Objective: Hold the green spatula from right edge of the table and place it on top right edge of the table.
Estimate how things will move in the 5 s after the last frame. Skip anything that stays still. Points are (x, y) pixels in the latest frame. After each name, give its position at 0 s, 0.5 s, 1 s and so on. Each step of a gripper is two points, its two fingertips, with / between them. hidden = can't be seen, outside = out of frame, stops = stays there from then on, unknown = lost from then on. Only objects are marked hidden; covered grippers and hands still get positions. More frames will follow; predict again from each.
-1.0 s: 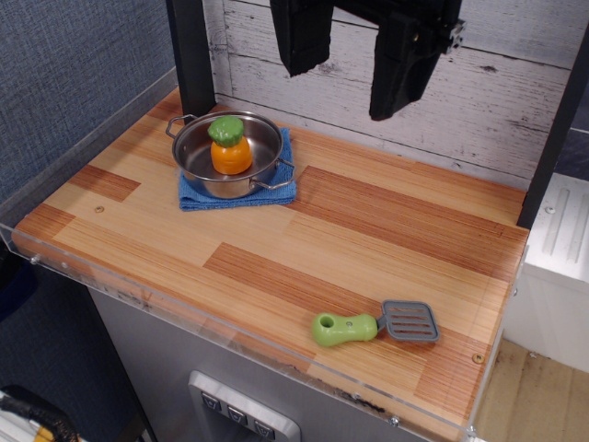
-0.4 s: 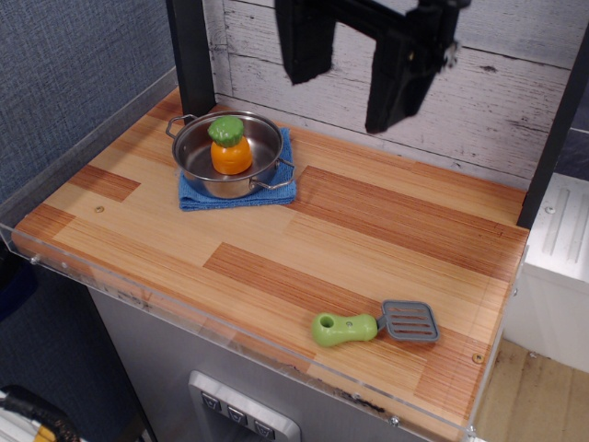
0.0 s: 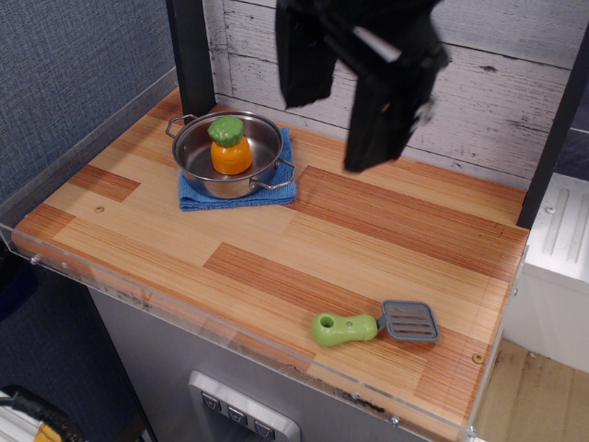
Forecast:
green-handled spatula with grey blade: (375, 325) (375, 325) (375, 325) (375, 325) (375, 325) (375, 325) (375, 325) (377, 312) (369, 296) (407, 230) (442, 168)
black robot gripper: (306, 102)/(364, 168) (285, 159)/(326, 232) (274, 213)/(304, 286) (343, 267)/(361, 343) (353, 287)/(367, 358) (351, 301)/(367, 366) (355, 313)/(369, 359) (357, 308)/(365, 338) (350, 294)/(358, 322) (387, 227)/(395, 253) (423, 166)/(433, 191)

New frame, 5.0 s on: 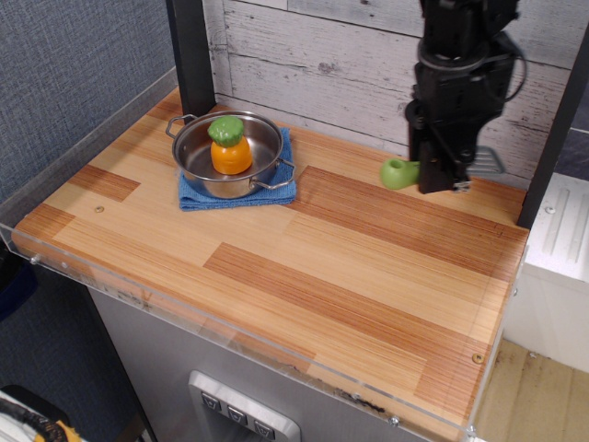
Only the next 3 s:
green-handled spatula with grey blade: (442, 168) (437, 182) (448, 207) (443, 214) stops
black robot gripper: (423, 166)/(433, 191) (419, 181)/(427, 204) (432, 204)/(439, 227) (423, 206)/(435, 237) (414, 203)/(433, 246) (410, 155)/(434, 199) (399, 83)/(427, 133)

